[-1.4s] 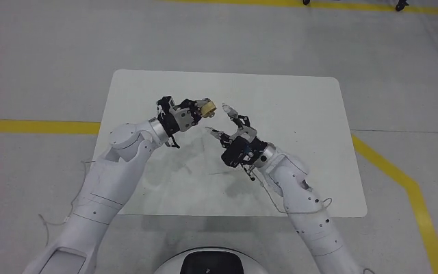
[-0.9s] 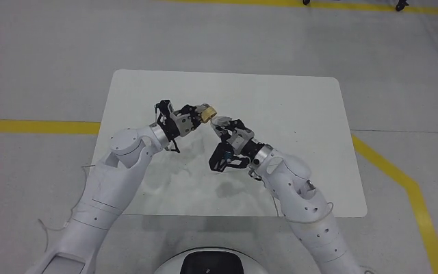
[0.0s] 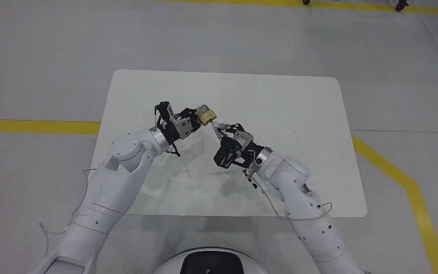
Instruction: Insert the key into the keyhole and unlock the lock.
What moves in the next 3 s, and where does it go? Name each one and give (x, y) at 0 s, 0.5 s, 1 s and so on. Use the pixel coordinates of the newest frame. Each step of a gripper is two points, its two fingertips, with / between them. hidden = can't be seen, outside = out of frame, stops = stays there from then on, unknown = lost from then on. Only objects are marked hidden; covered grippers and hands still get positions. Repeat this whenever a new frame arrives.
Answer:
brass padlock: (207, 115) (209, 111) (213, 111) (223, 124) (242, 141) (255, 149) (255, 149)
small silver key: (212, 123) (217, 117) (222, 117) (230, 132) (244, 150) (254, 159) (254, 159)
robot's left gripper: (209, 109)/(209, 109) (209, 107)/(209, 106) (209, 104)/(209, 103) (220, 119)/(220, 119) (223, 135)/(231, 120) (194, 112)/(197, 90) (117, 95)/(136, 89)
robot's right gripper: (213, 124)/(213, 124) (218, 119)/(218, 119) (212, 134)/(240, 103) (251, 128)/(291, 100) (256, 129)/(296, 102) (256, 129)/(296, 102) (277, 114)/(324, 96)

